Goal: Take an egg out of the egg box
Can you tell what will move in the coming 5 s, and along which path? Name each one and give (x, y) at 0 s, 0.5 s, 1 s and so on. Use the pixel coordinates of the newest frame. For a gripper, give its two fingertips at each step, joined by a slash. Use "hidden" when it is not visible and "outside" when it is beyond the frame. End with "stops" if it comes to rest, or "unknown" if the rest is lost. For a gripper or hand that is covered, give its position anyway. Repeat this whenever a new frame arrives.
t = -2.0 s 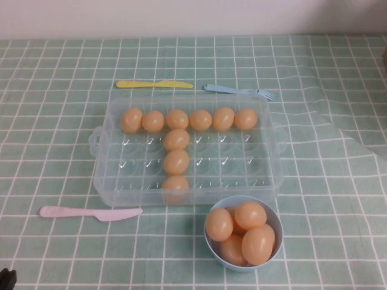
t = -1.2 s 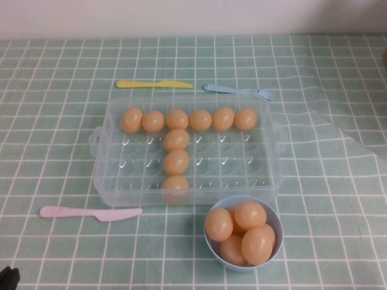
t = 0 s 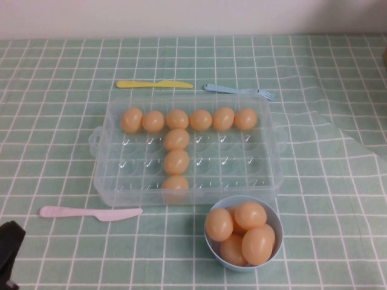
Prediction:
brown egg: (175, 189) (175, 189) (175, 189) (175, 189) (175, 189) (175, 189) (175, 189) (175, 189) (175, 189) (174, 190) (171, 179)
robot's left gripper: (13, 231)/(13, 231) (76, 206)/(76, 206) (114, 158)/(114, 158) (169, 155)/(170, 155) (162, 160)/(179, 172) (164, 166)/(187, 179) (164, 168)/(187, 180) (160, 175)/(185, 184) (160, 176)/(185, 185) (163, 179)/(187, 188) (164, 183)/(186, 192)

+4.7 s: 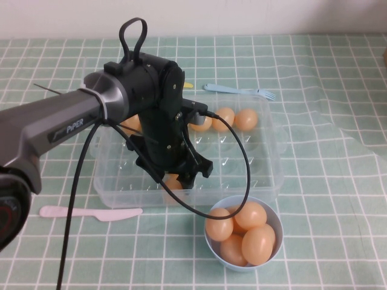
brown egg: (174, 190) (169, 172) (164, 154) hidden (233, 224) (234, 224) (237, 225) (239, 220) stops
brown egg: (250, 216) (250, 216) (250, 216) (250, 216) (250, 216) (250, 216) (250, 216) (253, 214) (255, 212) (258, 209) (259, 208)
robot's left gripper: (163, 179)/(186, 188) (166, 183)/(185, 191) (160, 155)/(180, 163) (184, 180)/(197, 199) (238, 212)/(243, 236) (237, 228)/(241, 251) (237, 217)/(242, 239) (239, 211)/(244, 233) (238, 210)/(245, 234) (245, 204)/(254, 232) (249, 165)/(261, 195)

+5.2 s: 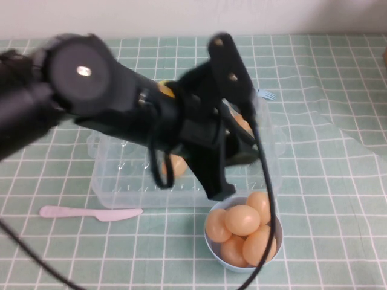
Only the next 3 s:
robot's left gripper: (248, 146)/(252, 155) (162, 132)/(162, 133) (137, 158)/(138, 159) (78, 160)/(79, 160) outside outside outside

